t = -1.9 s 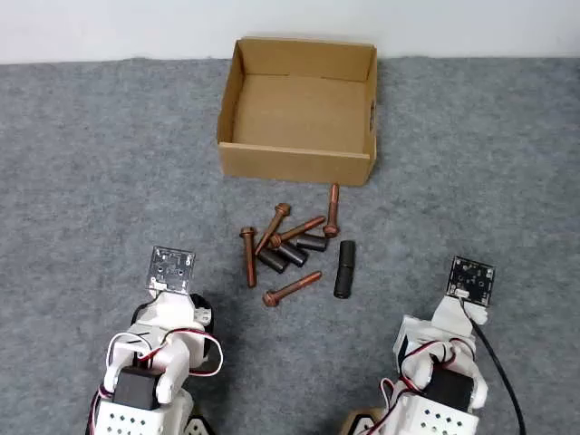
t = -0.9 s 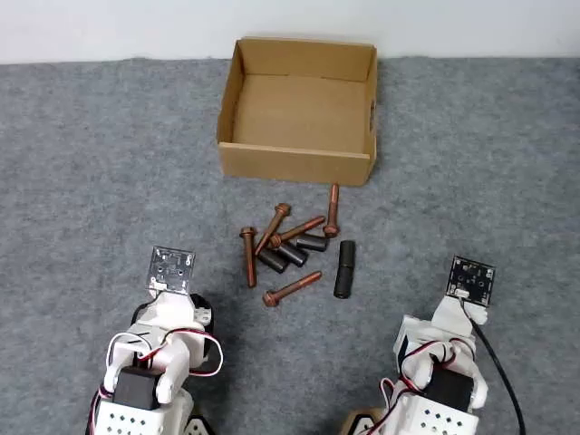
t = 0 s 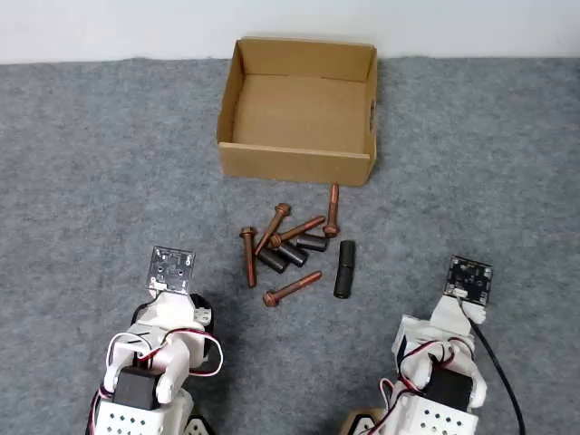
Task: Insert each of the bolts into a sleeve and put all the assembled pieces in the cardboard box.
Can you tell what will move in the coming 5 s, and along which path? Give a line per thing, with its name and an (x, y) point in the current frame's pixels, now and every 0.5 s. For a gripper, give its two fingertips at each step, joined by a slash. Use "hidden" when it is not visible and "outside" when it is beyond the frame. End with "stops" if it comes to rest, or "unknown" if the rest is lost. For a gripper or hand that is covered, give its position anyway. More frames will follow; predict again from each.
black sleeve: (347, 254) (347, 254) (347, 254) (347, 254) (347, 254) (347, 254) (349, 254) (357, 250) (399, 256) (429, 267) (429, 300)
left gripper: (184, 295)/(190, 295) (184, 295)/(190, 295) (184, 295)/(190, 295) (184, 295)/(190, 295) (184, 295)/(190, 295) (184, 295)/(190, 295) (184, 295)/(190, 295) (184, 295)/(190, 295) (184, 295)/(190, 295) (181, 292)/(187, 292) (166, 277)/(172, 277)
right gripper: (420, 327)/(428, 329) (411, 323)/(418, 324) (405, 286)/(412, 286) (373, 268)/(388, 267) (342, 250)/(363, 248) (332, 253)/(357, 251) (339, 255)/(359, 254) (348, 249)/(367, 249) (390, 252)/(409, 256) (420, 261)/(440, 269) (421, 293)/(440, 302)

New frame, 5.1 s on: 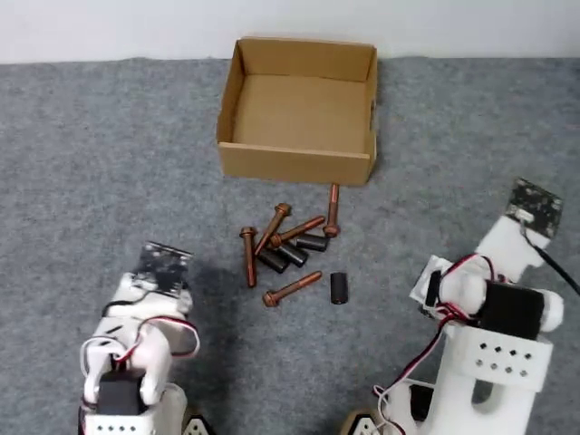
black sleeve: (430, 306) (432, 324) hidden hidden hidden hidden hidden hidden (376, 261) (352, 271) (322, 284)
copper bolt: (249, 256) (249, 256) (249, 256) (249, 256) (244, 257) (241, 257) (232, 246) (222, 239) (214, 233) (224, 236) (239, 241)
left gripper: (163, 275)/(169, 275) (159, 237)/(167, 238) (197, 236)/(217, 239) (218, 243)/(245, 246) (222, 245)/(253, 248) (232, 245)/(248, 246) (225, 230)/(239, 231) (215, 225)/(231, 226) (204, 224)/(223, 225) (210, 226)/(232, 228) (221, 229)/(244, 231)
right gripper: (421, 299)/(440, 309) (424, 317)/(443, 327) (423, 330)/(442, 340) (423, 330)/(442, 340) (423, 330)/(442, 340) (423, 330)/(442, 340) (425, 304)/(444, 314) (401, 284)/(422, 289) (370, 267)/(394, 266) (340, 274)/(364, 268) (310, 288)/(333, 277)

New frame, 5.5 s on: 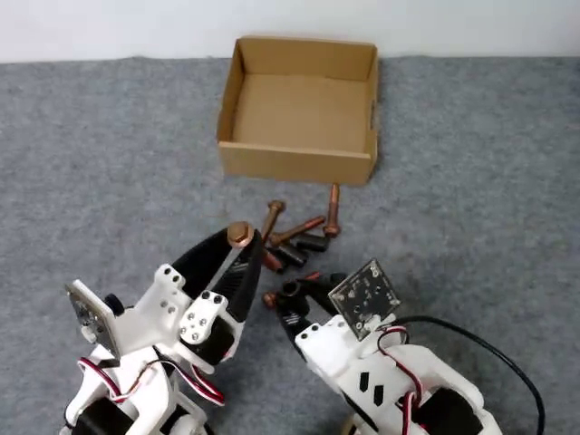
black sleeve: (293, 297) (293, 293) (294, 289) (292, 289) (294, 286) (378, 220) hidden hidden hidden hidden hidden
copper bolt: (255, 247) (265, 256) (277, 270) (285, 281) (293, 275) (379, 210) (356, 104) (333, 98) hidden hidden (330, 148)
left gripper: (231, 232)/(256, 235) (242, 240)/(267, 245) (257, 257)/(281, 264) (268, 268)/(295, 282) (263, 268)/(295, 301) (153, 236)/(160, 237) (161, 270)/(169, 271) stops
right gripper: (280, 301)/(303, 285) (277, 298)/(299, 279) (279, 299)/(300, 272) (281, 301)/(302, 270) (285, 297)/(305, 261) (361, 213)/(391, 214) (338, 109)/(368, 107) (321, 112)/(343, 108) (319, 144)/(341, 139) (315, 149)/(342, 142) (320, 189)/(347, 182)

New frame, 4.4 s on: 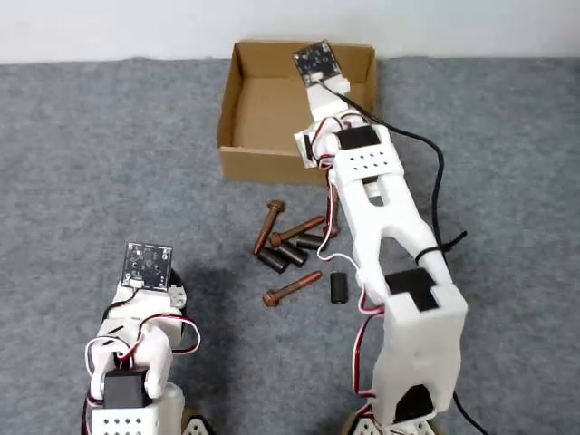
black sleeve: (339, 287) (339, 287) (339, 287) (339, 287) (338, 286) (335, 281) hidden (419, 270) (425, 288) stops
left gripper: (160, 268)/(168, 269) (160, 268)/(168, 269) (160, 268)/(168, 269) (160, 268)/(168, 269) (160, 268)/(168, 269) (164, 269)/(171, 270) (180, 272)/(188, 273) (186, 260)/(194, 261) (191, 229)/(201, 231) (233, 214)/(252, 218) (254, 213)/(277, 218)
right gripper: (314, 142)/(342, 135) (319, 174)/(345, 168) (326, 247)/(354, 241) (324, 274)/(351, 269) (326, 290)/(348, 285) (332, 277)/(351, 273) (363, 248)/(387, 249) (404, 268)/(430, 273) (411, 285)/(436, 291) stops

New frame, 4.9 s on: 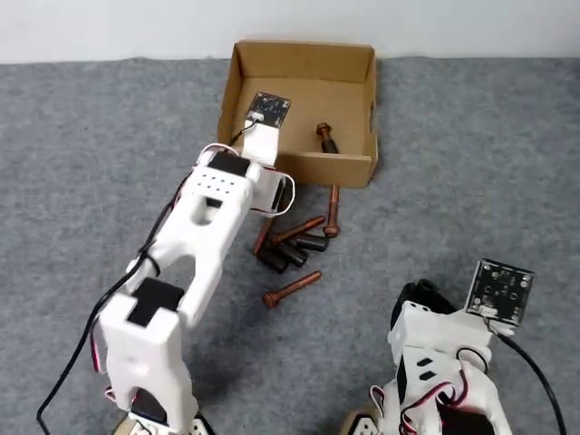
black sleeve: (425, 288) (425, 288) (425, 288) (425, 288) (422, 288) (400, 291) (357, 298) (328, 292) (302, 288) (293, 291) (285, 294)
copper bolt: (268, 226) (266, 226) (263, 225) (270, 213) (275, 207) (267, 221) (251, 237) (259, 248) (266, 256) stops
left gripper: (253, 212)/(276, 217) (257, 216)/(279, 221) (260, 213)/(273, 217) (268, 199)/(281, 203) (272, 191)/(286, 195) (257, 209)/(274, 214) (239, 231)/(259, 235) (243, 236)/(264, 241) (246, 240)/(269, 246) stops
right gripper: (411, 285)/(436, 291) (411, 285)/(436, 291) (411, 285)/(436, 291) (411, 285)/(436, 291) (407, 286)/(433, 291) (386, 290)/(411, 293) (344, 298)/(369, 295) (313, 295)/(336, 283) (287, 293)/(308, 273) (278, 298)/(300, 276) (270, 303)/(291, 278)

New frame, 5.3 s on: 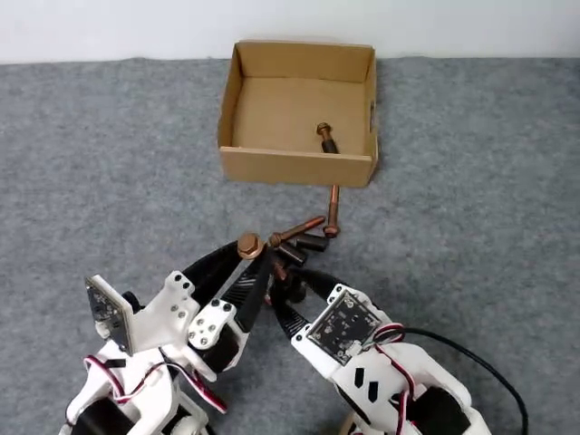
black sleeve: (293, 288) (292, 290) (289, 295) (304, 286) (344, 257) hidden hidden hidden hidden hidden hidden
copper bolt: (265, 259) (278, 276) (285, 287) (303, 277) (345, 248) hidden hidden hidden hidden hidden hidden
left gripper: (241, 244)/(266, 249) (260, 266)/(284, 275) (267, 275)/(295, 292) (243, 275)/(271, 293) (184, 253)/(197, 260) (153, 244)/(160, 244) (155, 256)/(162, 256) (156, 263)/(163, 263) stops
right gripper: (275, 294)/(295, 271) (277, 304)/(295, 272) (278, 306)/(299, 275) (292, 291)/(313, 264) (330, 253)/(356, 242) (342, 203)/(369, 201) (330, 150)/(354, 148) (319, 120)/(341, 116) (308, 122)/(332, 116) (296, 124)/(323, 116) (299, 132)/(326, 124)

